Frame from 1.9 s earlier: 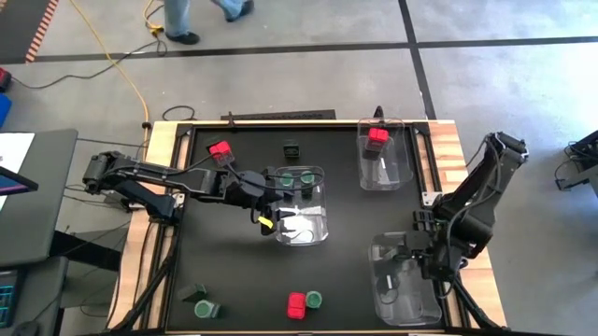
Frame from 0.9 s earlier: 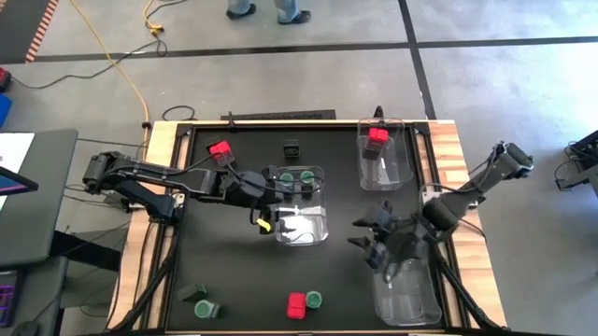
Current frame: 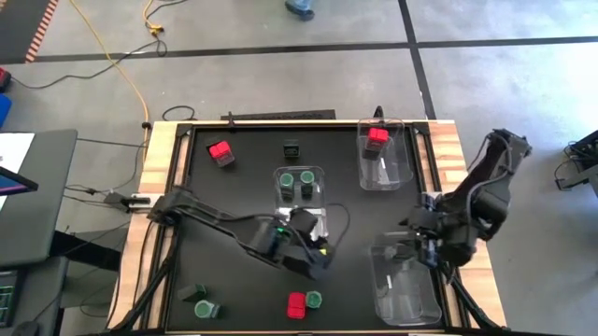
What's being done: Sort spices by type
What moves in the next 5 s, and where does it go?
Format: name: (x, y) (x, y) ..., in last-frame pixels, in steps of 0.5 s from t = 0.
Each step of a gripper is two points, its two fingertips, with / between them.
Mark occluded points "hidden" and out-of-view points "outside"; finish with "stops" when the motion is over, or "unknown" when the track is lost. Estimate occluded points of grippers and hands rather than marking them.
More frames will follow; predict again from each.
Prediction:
robot's left gripper: (311, 228)/(326, 238) (310, 268)/(325, 273) (305, 287)/(321, 290) (308, 276)/(324, 283) (305, 263)/(311, 281) (297, 255)/(299, 274) (285, 265)/(285, 285) (263, 264)/(261, 283) (257, 271)/(254, 289) stops
robot's right gripper: (398, 243)/(399, 224) (405, 241)/(405, 222) (405, 241)/(404, 222) (404, 242)/(404, 223) (392, 251)/(390, 232) (357, 255)/(357, 227) (344, 275)/(341, 248) (343, 286)/(326, 267) (329, 300)/(307, 291) (326, 301)/(303, 297) (327, 301)/(306, 298)

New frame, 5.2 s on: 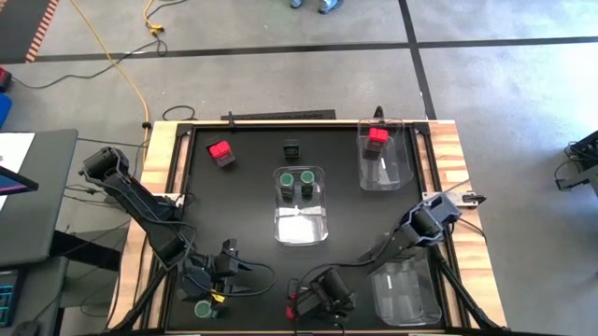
robot's left gripper: (254, 274)/(250, 293) (253, 274)/(250, 293) (253, 275)/(251, 292) (265, 252)/(267, 268) (265, 234)/(270, 248) (266, 231)/(271, 244) (266, 231)/(271, 244) (266, 231)/(271, 244) (266, 230)/(271, 243) (258, 194)/(267, 204) (228, 141)/(239, 150)
robot's right gripper: (326, 303)/(308, 299) (331, 297)/(317, 289) (327, 246)/(322, 229) (313, 204)/(316, 191) (308, 204)/(308, 191) (309, 207)/(309, 195) (309, 204)/(309, 191) (309, 205)/(309, 192) (311, 201)/(312, 185) (342, 173)/(346, 157) (356, 167)/(365, 157)

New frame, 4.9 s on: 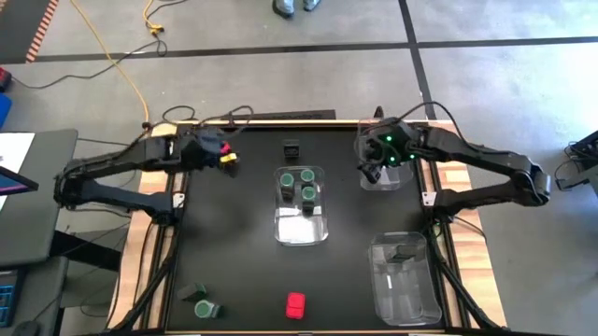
robot's left gripper: (229, 145)/(241, 153) (233, 138)/(243, 149) (235, 136)/(244, 145) (229, 142)/(236, 153) (220, 149)/(228, 159) (218, 148)/(226, 158) (205, 156)/(215, 165) (202, 160)/(213, 169) (203, 154)/(214, 163) (211, 154)/(220, 163) (211, 154)/(221, 163)
robot's right gripper: (356, 169)/(364, 158) (350, 150)/(358, 140) (351, 141)/(360, 133) stops

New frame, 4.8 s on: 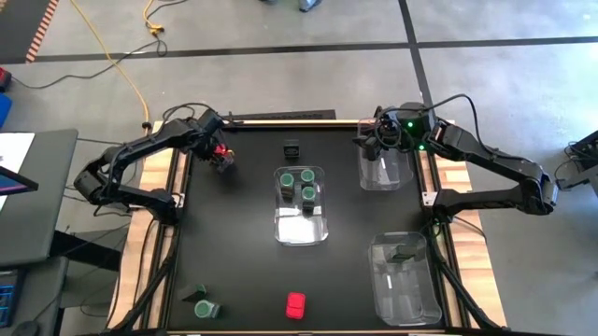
red-lidded spice container: (221, 156) (220, 156) (220, 156) (221, 156) (220, 159) (226, 161) (249, 147) (277, 138) (292, 144) (297, 151) (298, 153)
robot's left gripper: (211, 154)/(221, 163) (211, 154)/(221, 163) (210, 153)/(222, 164) (213, 149)/(225, 160) (211, 157)/(221, 167) (217, 157)/(224, 164) (241, 145)/(246, 154) (268, 132)/(274, 142) (284, 141)/(288, 152) (287, 145)/(291, 157) (289, 146)/(292, 157)
robot's right gripper: (351, 140)/(361, 133) (351, 140)/(361, 133) (351, 140)/(361, 133) (351, 140)/(361, 133) (351, 140)/(360, 133) (351, 140)/(361, 133) (346, 143)/(355, 134) (311, 147)/(314, 131) (302, 149)/(301, 131) (296, 159)/(294, 141) (293, 158)/(291, 140)

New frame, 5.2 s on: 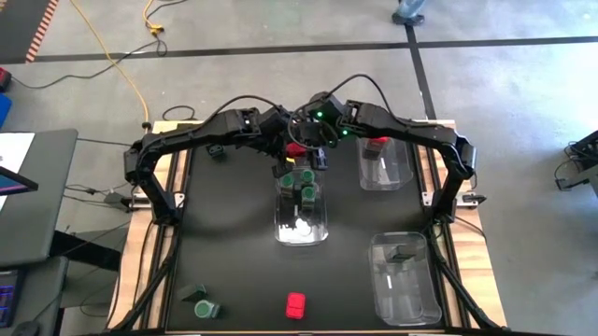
red-lidded spice container: (297, 153) (297, 151) (297, 151) (297, 151) (297, 151) (301, 149) (328, 141) (374, 144) (378, 153) stops
robot's left gripper: (289, 146)/(292, 158) (289, 146)/(292, 157) (289, 145)/(292, 157) (290, 144)/(293, 155) (289, 144)/(293, 155) (287, 142)/(293, 156) (284, 128)/(291, 147) stops
robot's right gripper: (294, 158)/(291, 140) (294, 154)/(293, 136) (295, 153)/(294, 136) (296, 155)/(295, 138) (295, 156)/(294, 141) (295, 156)/(294, 141) (325, 143)/(326, 130) (375, 145)/(379, 133) (376, 156)/(379, 143) stops

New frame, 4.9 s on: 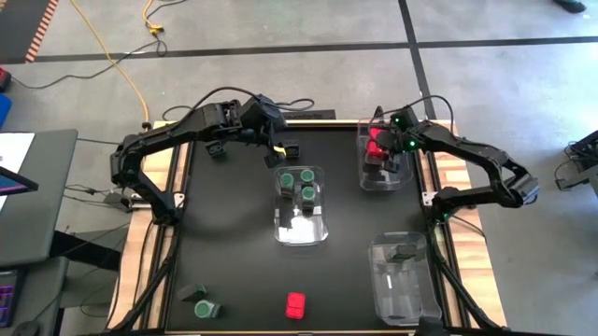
robot's left gripper: (280, 128)/(287, 147) (280, 128)/(287, 147) (280, 128)/(287, 147) (280, 130)/(288, 148) (281, 130)/(288, 148) (280, 130)/(288, 148) (280, 130)/(288, 148) (276, 130)/(284, 148) (264, 131)/(273, 148) (259, 151)/(265, 169) (252, 170)/(263, 184)
robot's right gripper: (378, 159)/(380, 146) (381, 159)/(382, 146) (381, 157)/(384, 144) (382, 159)/(384, 145) (382, 159)/(384, 145) (382, 161)/(384, 144) (387, 152)/(394, 131) (390, 140)/(403, 119) (365, 127)/(376, 115) (342, 157)/(354, 146) (364, 185)/(380, 172)

